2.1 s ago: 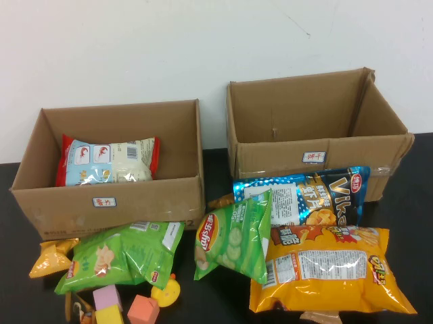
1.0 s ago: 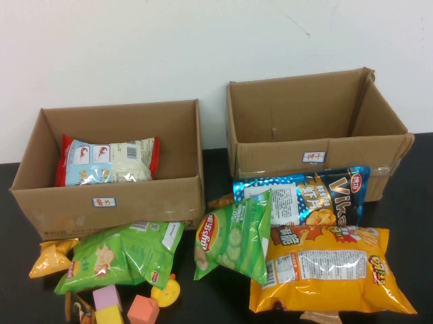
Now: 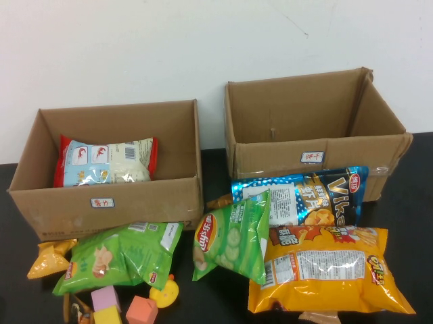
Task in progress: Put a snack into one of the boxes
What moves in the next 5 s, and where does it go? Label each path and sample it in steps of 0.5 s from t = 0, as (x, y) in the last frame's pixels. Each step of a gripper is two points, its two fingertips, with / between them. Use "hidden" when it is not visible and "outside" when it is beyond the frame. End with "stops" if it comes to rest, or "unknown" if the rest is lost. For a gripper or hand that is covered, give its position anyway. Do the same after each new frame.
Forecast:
robot's left gripper: outside (39, 254)/(39, 254) (58, 302)/(58, 302) (111, 319)/outside (123, 317)/outside outside outside (216, 107)/(233, 117) (219, 67)/(254, 75) (202, 132)/(218, 145) (125, 276)/(150, 287)

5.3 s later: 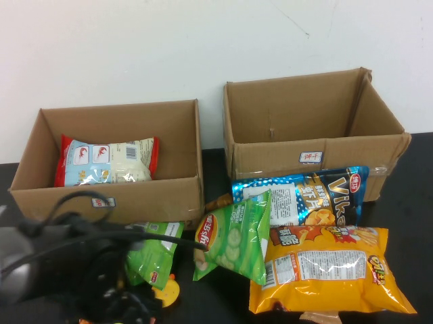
small brown snack packet: (80, 313) (80, 313) (80, 313) (77, 314) (74, 315) (68, 311) (225, 108) hidden hidden hidden hidden
yellow cube: hidden hidden (108, 318) (101, 319) (94, 321) (89, 323) stops
robot's left gripper: (77, 278)/(119, 279) (43, 288)/(85, 278) (23, 270)/(64, 258) (37, 283)/(76, 270) (54, 280)/(58, 279) (44, 263)/(45, 263) (198, 67)/(199, 68) (213, 58)/(245, 58) (220, 33)/(221, 33) (108, 116)/(108, 116) outside

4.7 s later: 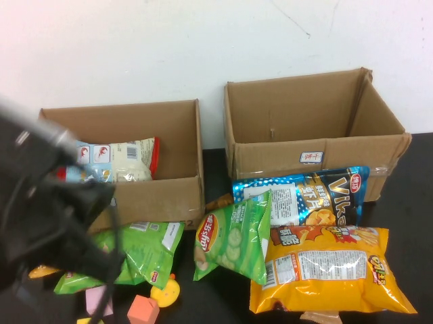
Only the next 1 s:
robot's left gripper: (75, 152)/(75, 153) outside outside

